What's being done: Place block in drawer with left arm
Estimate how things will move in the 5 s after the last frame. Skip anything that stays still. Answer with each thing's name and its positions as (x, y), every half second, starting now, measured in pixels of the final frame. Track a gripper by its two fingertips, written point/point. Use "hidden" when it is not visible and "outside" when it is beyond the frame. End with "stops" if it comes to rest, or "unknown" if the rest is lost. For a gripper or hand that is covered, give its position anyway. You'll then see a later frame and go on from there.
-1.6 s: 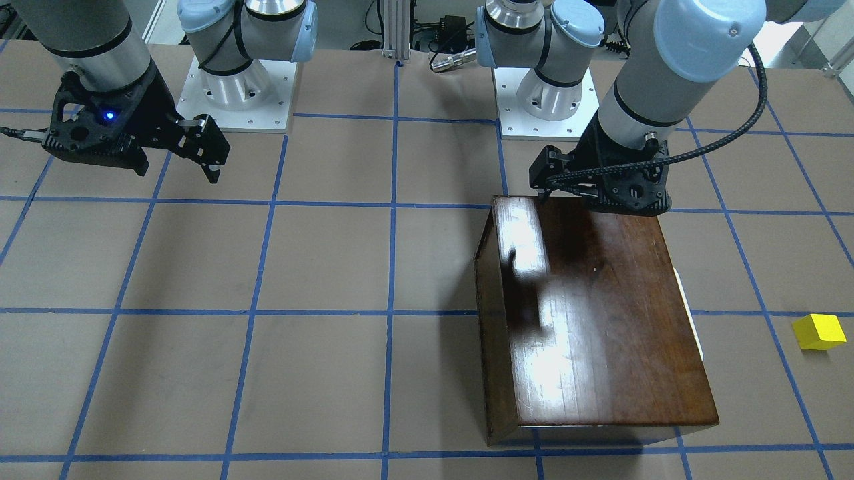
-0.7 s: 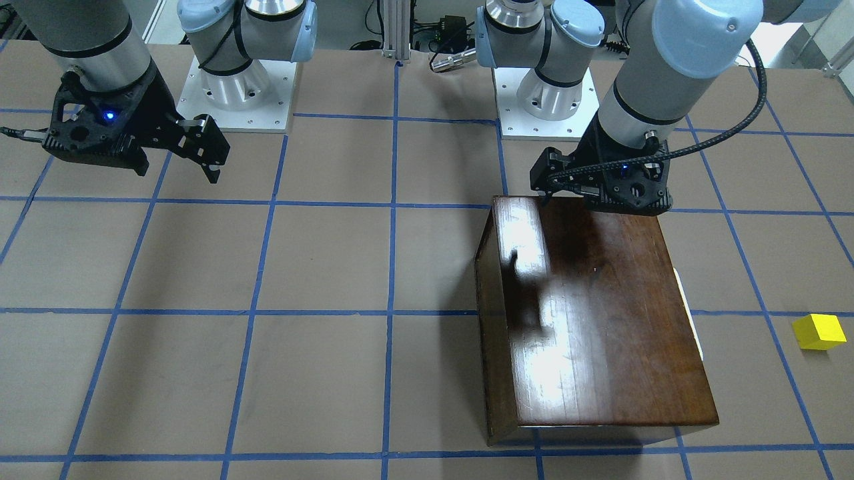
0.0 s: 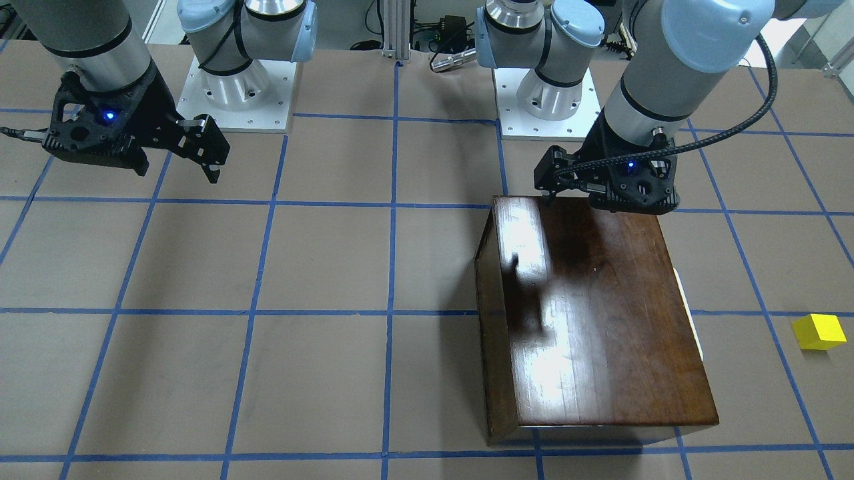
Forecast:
robot's left gripper: (606, 208)/(546, 203) (607, 208)/(547, 204) (620, 212)/(560, 209) (668, 220)/(608, 221) (754, 232)/(694, 231) (799, 262)/(745, 258) (776, 299)/(730, 290) (740, 314)/(701, 301) (716, 321)/(681, 310) (708, 324)/(675, 313) (706, 326)/(673, 315)

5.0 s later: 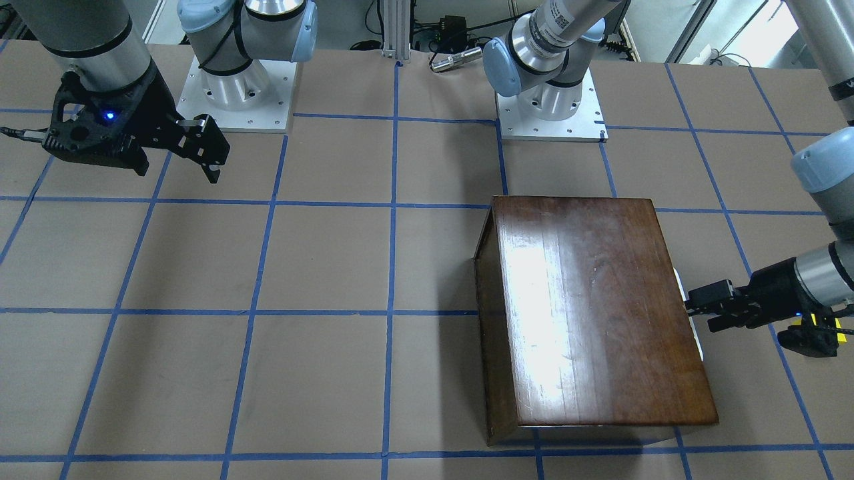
wooden drawer with metal handle: (617, 324) (620, 324) (624, 324) (632, 324) (644, 324) (652, 324) (660, 324) (668, 324) (676, 324) (682, 324) (688, 324)
robot's left gripper: (706, 326)/(673, 315) (714, 333)/(679, 322) (721, 337)/(684, 324) (733, 339)/(693, 324) (749, 345)/(706, 328) (759, 348)/(715, 329) (769, 352)/(724, 332) (779, 353)/(732, 333) (789, 357)/(741, 335) (797, 355)/(749, 334) (806, 355)/(757, 333)

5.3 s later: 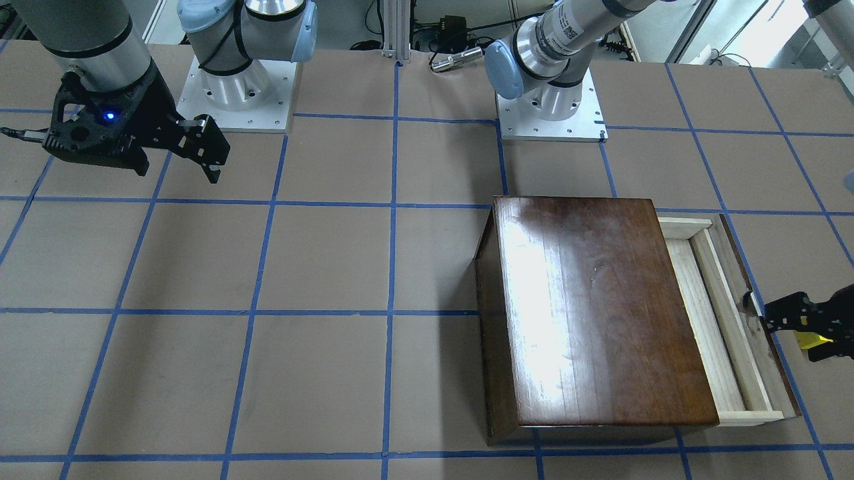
robot's left gripper: (807, 355)/(758, 333) (808, 357)/(759, 334) (815, 359)/(765, 336) (822, 360)/(770, 336) (836, 341)/(785, 319) outside/(820, 315) outside/(835, 330) outside/(826, 338) outside/(815, 340) (853, 339)/(805, 335) (843, 332)/(807, 330)

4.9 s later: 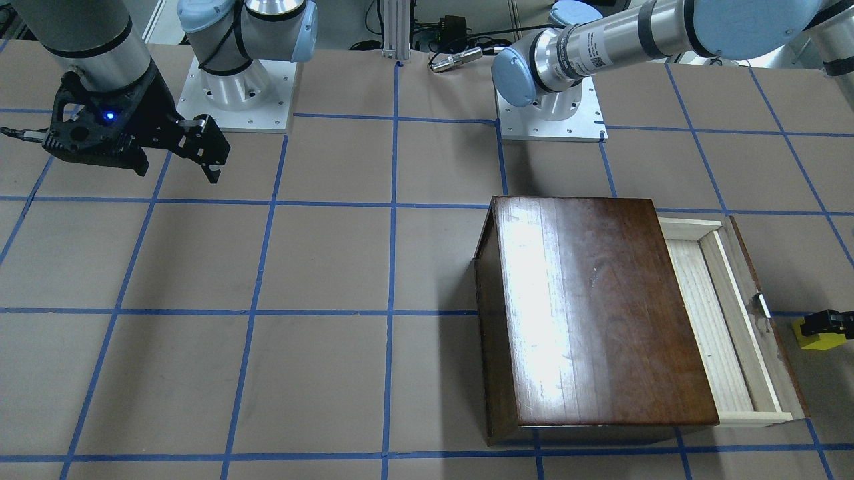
yellow block: (818, 332) (830, 322) (841, 311) (844, 304) (794, 313) (744, 322) (720, 325) (715, 325) stops
robot's left gripper: (845, 333)/(805, 330) (851, 330)/(823, 328) outside outside/(842, 304) (783, 313)/(751, 315) (743, 317)/(714, 318) (727, 322)/(696, 322) (753, 314)/(700, 312) (767, 292)/(704, 289) (686, 255)/(620, 256) (624, 226)/(559, 224)

